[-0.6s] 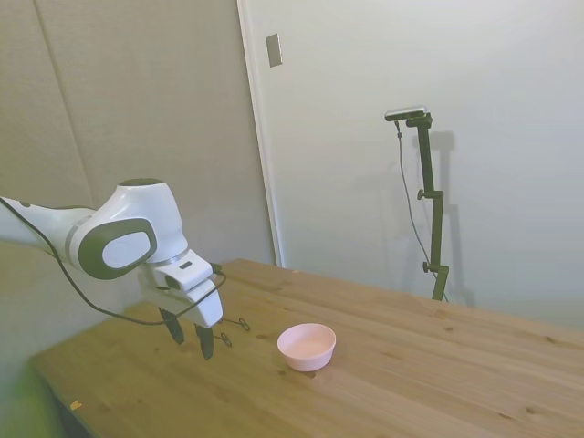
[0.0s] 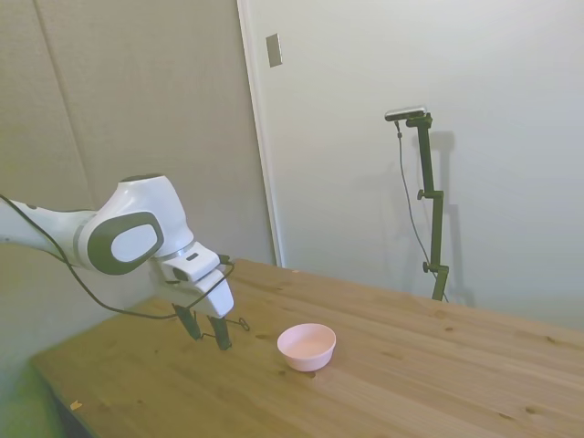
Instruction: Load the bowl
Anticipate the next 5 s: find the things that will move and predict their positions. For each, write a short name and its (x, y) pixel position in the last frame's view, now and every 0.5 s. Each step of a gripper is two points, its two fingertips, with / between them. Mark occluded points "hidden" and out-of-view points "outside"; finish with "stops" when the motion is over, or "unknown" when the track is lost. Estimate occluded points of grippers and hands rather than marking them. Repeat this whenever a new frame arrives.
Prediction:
pink bowl: (307, 347) (307, 347) (307, 347) (307, 347) (307, 347) (308, 347) (311, 347) (294, 326) (239, 295) (221, 295) (218, 298)
gripper: (226, 346)/(201, 335) (265, 322)/(240, 315) (291, 324)/(267, 317) (303, 340)/(279, 333) (309, 350)/(285, 341) (306, 347)/(291, 342) (301, 346)/(296, 343) (283, 313)/(283, 313) (230, 284)/(230, 284) (208, 279)/(208, 279) (203, 284)/(203, 284)

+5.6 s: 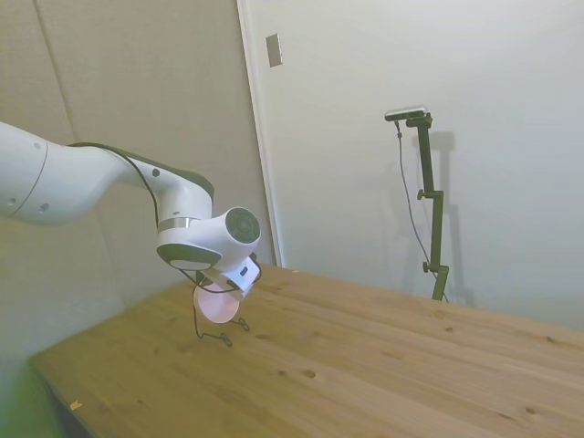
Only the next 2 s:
pink bowl: (217, 299) (219, 303) (217, 308) stops
gripper: (203, 284)/(203, 284) (205, 288)/(205, 288) (204, 292)/(204, 292) (204, 295)/(204, 295) (207, 298)/(200, 292)

